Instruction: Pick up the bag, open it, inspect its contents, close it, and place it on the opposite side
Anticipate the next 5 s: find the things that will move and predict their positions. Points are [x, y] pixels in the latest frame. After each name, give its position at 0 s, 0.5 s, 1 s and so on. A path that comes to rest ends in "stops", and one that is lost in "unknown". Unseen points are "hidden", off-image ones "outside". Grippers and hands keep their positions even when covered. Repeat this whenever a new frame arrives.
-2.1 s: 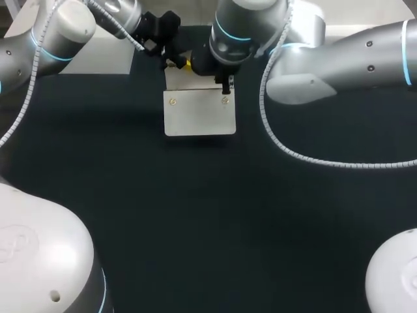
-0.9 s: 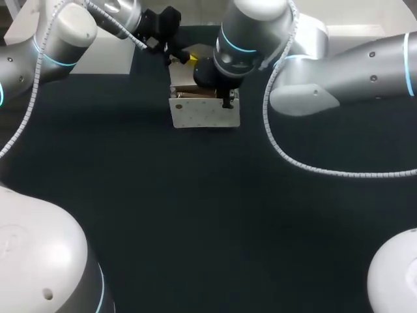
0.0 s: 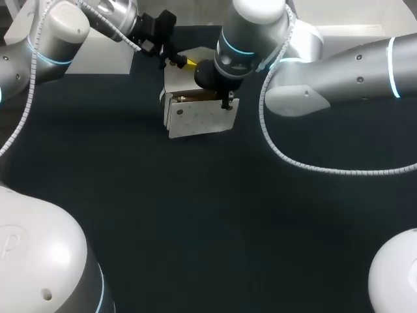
white handbag: [200, 96] [201, 94] [203, 93] [202, 94] [202, 94] [202, 94] [202, 93] [202, 94] [200, 99] [200, 100] [200, 105]
robot's left gripper: [191, 62] [194, 59] [196, 58] [196, 59] [194, 60] [194, 61] [194, 61] [193, 60] [192, 65] [192, 65] [192, 76]
robot's right gripper: [220, 94] [219, 92] [218, 96] [217, 97] [216, 98] [216, 97] [216, 97] [217, 87] [220, 80] [222, 91] [221, 110]

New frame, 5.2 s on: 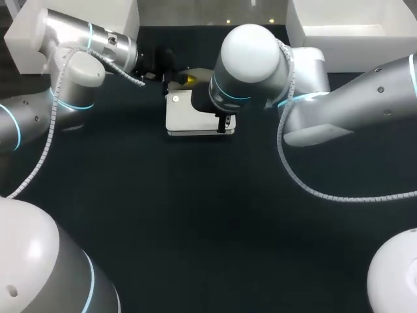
white handbag: [200, 107] [200, 106] [201, 107] [200, 109] [199, 111] [198, 111] [198, 111] [198, 115] stops
robot's left gripper: [192, 76] [192, 73] [196, 80] [196, 83] [195, 85] [195, 86] [195, 86] [191, 93] [193, 91] [192, 90] [190, 102]
robot's right gripper: [220, 109] [216, 119] [219, 124] [218, 121] stops

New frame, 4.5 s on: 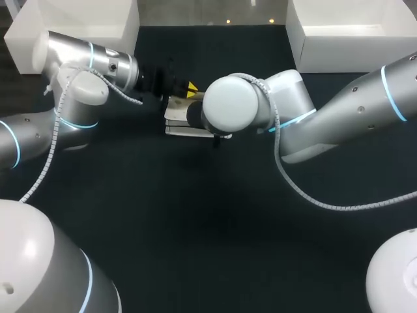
robot's left gripper: [192, 90] [190, 102] [190, 105] [188, 104] [186, 104] [188, 106] [188, 105] [188, 103] [189, 103] [190, 101] [184, 93]

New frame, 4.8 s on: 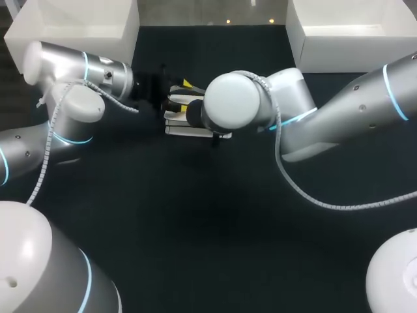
robot's left gripper: [187, 96] [174, 88] [161, 84] [161, 83] [158, 82] [154, 90] [152, 90] [153, 91] [152, 94] [160, 95] [164, 98]
robot's right gripper: [217, 118] [220, 108] [224, 96] [223, 94] [239, 90] [245, 97] [248, 99] [243, 96] [240, 98] [237, 101] [231, 101]

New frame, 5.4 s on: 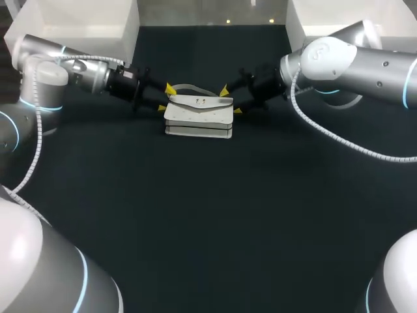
white handbag: [199, 115] [199, 114] [199, 115] [199, 115] [198, 115] [198, 115] [199, 115] [205, 115] [225, 112] [240, 109] [256, 106]
robot's left gripper: [168, 99] [170, 101] [169, 102] [169, 102] [158, 97] [143, 95] [135, 95] [132, 97] [118, 87] [117, 81] [109, 77]
robot's right gripper: [230, 102] [231, 103] [232, 104] [231, 105] [234, 106] [236, 113] [232, 115] [235, 115] [258, 108] [261, 107] [281, 104]

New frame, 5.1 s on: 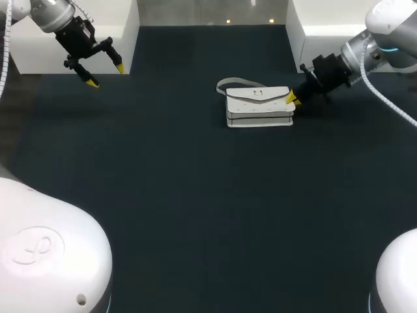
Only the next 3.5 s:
white handbag: [259, 105] [289, 98] [302, 96] [317, 93] [332, 89] [345, 86] [349, 85] [353, 85]
robot's left gripper: [108, 76] [101, 73] [96, 71] [98, 68] [103, 66] stops
robot's right gripper: [288, 102] [318, 94] [333, 94] [338, 94] [363, 86] [380, 80] [388, 78] [393, 79]

